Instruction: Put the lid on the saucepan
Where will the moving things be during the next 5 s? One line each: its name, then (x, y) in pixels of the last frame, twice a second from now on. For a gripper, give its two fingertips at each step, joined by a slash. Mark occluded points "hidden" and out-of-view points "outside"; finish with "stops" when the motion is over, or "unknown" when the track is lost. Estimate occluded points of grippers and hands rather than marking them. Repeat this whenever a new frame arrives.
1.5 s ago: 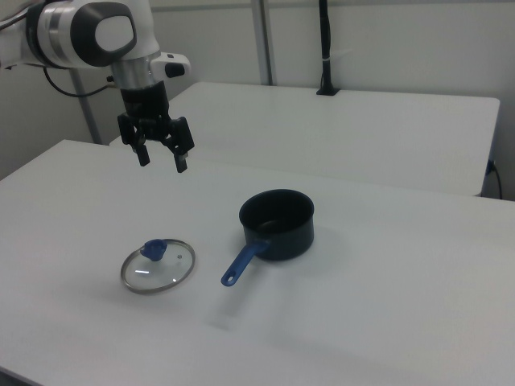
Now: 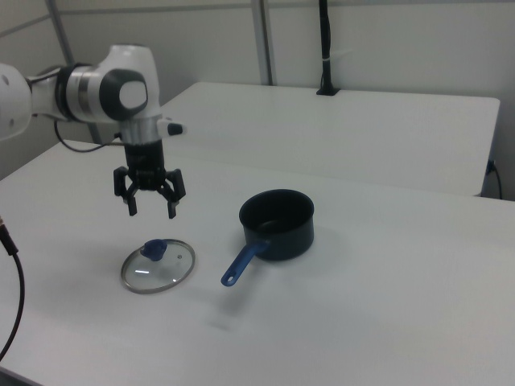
glass lid with blue knob: (158, 265) (158, 265) (158, 259) (158, 251) (158, 243) (167, 230) (186, 216) (226, 208) (241, 206) (255, 204) (269, 203)
gripper: (173, 217)/(137, 215) (168, 238)/(136, 238) (170, 252)/(139, 254) (166, 255)/(143, 257) (168, 248)/(145, 249) (168, 217)/(145, 219) (198, 205)/(174, 205) (235, 200)/(213, 197) (252, 199)/(230, 195) (274, 189)/(252, 186) (279, 194)/(258, 191)

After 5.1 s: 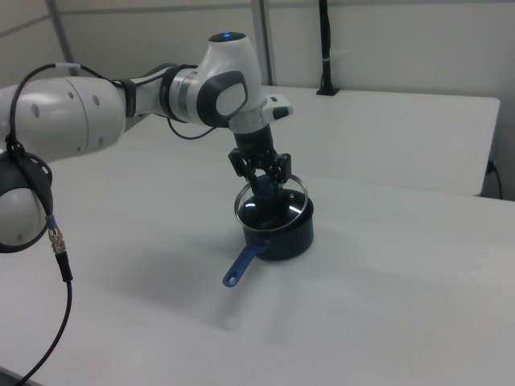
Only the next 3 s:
gripper: (280, 195)/(258, 192) (280, 203)/(259, 200) (280, 204)/(259, 201) (288, 201)/(255, 198) (279, 172)/(245, 169) (219, 158)/(182, 157) (175, 165)/(136, 164)

